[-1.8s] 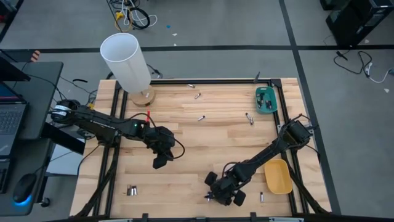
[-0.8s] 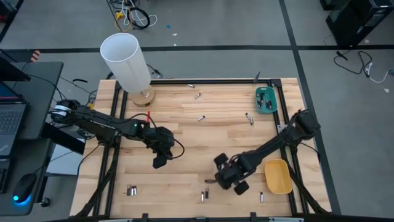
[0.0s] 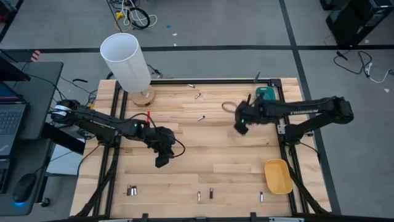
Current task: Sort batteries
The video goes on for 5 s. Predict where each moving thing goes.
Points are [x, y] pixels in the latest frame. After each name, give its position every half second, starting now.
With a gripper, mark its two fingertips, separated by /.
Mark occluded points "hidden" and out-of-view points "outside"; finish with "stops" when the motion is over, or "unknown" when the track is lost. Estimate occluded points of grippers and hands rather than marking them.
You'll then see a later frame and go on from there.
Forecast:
robot's right gripper: [244, 115]/[244, 114] [260, 100]/[261, 100] [265, 96]/[270, 96] [244, 106]/[248, 104] [221, 129]/[223, 126] [208, 169]/[207, 163] [214, 187]/[209, 183] [219, 191]/[214, 189] [216, 195]/[211, 193] [215, 189]/[214, 188] [222, 168]/[221, 167]

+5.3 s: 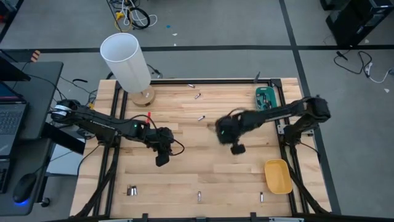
robot's left gripper: [172, 151]/[172, 154] [172, 150]/[172, 153] [170, 151]/[171, 154] [150, 150]/[151, 153] [144, 156]/[145, 159] [129, 176]/[133, 178] [123, 183]/[131, 187] [120, 185]/[127, 188] [123, 189]/[130, 193] [123, 187]/[130, 190] [123, 187]/[128, 189]
robot's right gripper: [226, 140]/[226, 139] [252, 105]/[252, 104] [265, 99]/[268, 98] [255, 100]/[260, 98] [228, 105]/[231, 103] [226, 115]/[229, 114] [227, 120]/[230, 118] stops

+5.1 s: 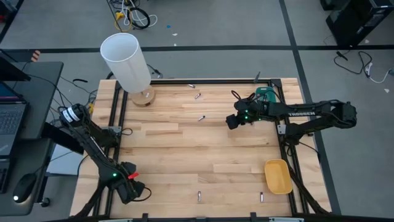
black battery: hidden hidden hidden hidden hidden [195, 126] [201, 120] hidden hidden hidden hidden
silver battery: hidden hidden hidden [143, 195] [146, 197] [151, 200] [151, 201] [151, 200] stops
robot's left gripper: [124, 186]/[129, 188] [124, 184]/[128, 186] [127, 186]/[131, 188] [131, 182]/[133, 183] [147, 162]/[148, 163] [192, 130]/[193, 131] [202, 116]/[203, 117] [204, 117]/[205, 117] [203, 118]/[204, 118] [204, 111]/[205, 112] [199, 121]/[200, 123]
robot's right gripper: [226, 122]/[229, 120] [226, 122]/[229, 120] [226, 122]/[229, 120] [226, 121]/[229, 120] [225, 129]/[227, 128] [213, 132]/[213, 130] [209, 122]/[211, 120] [201, 123]/[203, 121] [199, 123]/[200, 122] [211, 114]/[212, 114] [247, 101]/[248, 101]

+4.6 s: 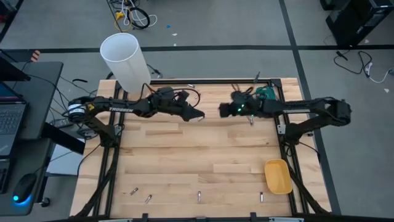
robot's left gripper: [204, 113]/[205, 114] [197, 122]/[199, 124] [194, 118]/[197, 120] [189, 96]/[194, 99] [192, 92]/[196, 97] [191, 85]/[195, 90] [190, 86]/[193, 92] [188, 78]/[190, 84] [191, 79]/[192, 86] [191, 83]/[193, 89] [193, 85]/[194, 91]
robot's right gripper: [219, 109]/[220, 109] [249, 100]/[250, 100] [260, 99]/[264, 100] [245, 101]/[250, 101] [236, 107]/[240, 108] [235, 109]/[239, 109] [234, 109]/[238, 109] [233, 108]/[236, 110] [232, 110]/[236, 112] stops

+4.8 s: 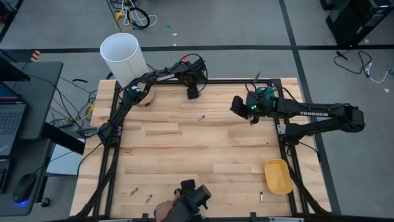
silver battery: hidden hidden hidden hidden [219, 97] [214, 110] [204, 114] stops
robot's left gripper: [192, 84]/[193, 90] [191, 86]/[192, 91] [189, 90]/[190, 90] [203, 88]/[203, 89] [227, 93]/[227, 93] [231, 96]/[231, 96] [209, 99]/[210, 99] [201, 104]/[201, 105] [195, 96]/[195, 97] [193, 94]/[193, 94] [194, 93]/[194, 94]
robot's right gripper: [230, 109]/[233, 112] [229, 108]/[232, 111] [229, 108]/[232, 110] [226, 110]/[230, 112] [224, 104]/[227, 105] [220, 101]/[222, 101] [240, 119]/[243, 118] [250, 123]/[253, 122] [249, 124]/[251, 123] [255, 135]/[255, 135] [266, 159]/[266, 159]

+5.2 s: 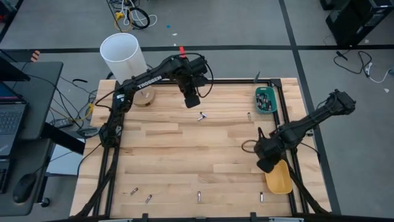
silver battery: [249, 116] [253, 115] [256, 115] [257, 115] hidden hidden hidden hidden hidden hidden hidden
robot's left gripper: [192, 96]/[192, 96] [187, 103]/[187, 104] [170, 117]/[170, 117] [174, 118]/[175, 119] [174, 120]/[174, 121] [169, 123]/[170, 124] [169, 122]/[169, 123] [170, 121]/[171, 122] [170, 121]/[171, 122] [173, 120]/[174, 121] [177, 123]/[177, 124]
robot's right gripper: [271, 165]/[272, 165] [277, 173]/[278, 172] [269, 169]/[273, 164] [254, 140]/[260, 137] [254, 123]/[260, 121] [255, 121]/[260, 119] [255, 118]/[258, 117] [256, 118]/[257, 118] [253, 122]/[253, 122] [248, 130]/[249, 129] [248, 143]/[248, 143]

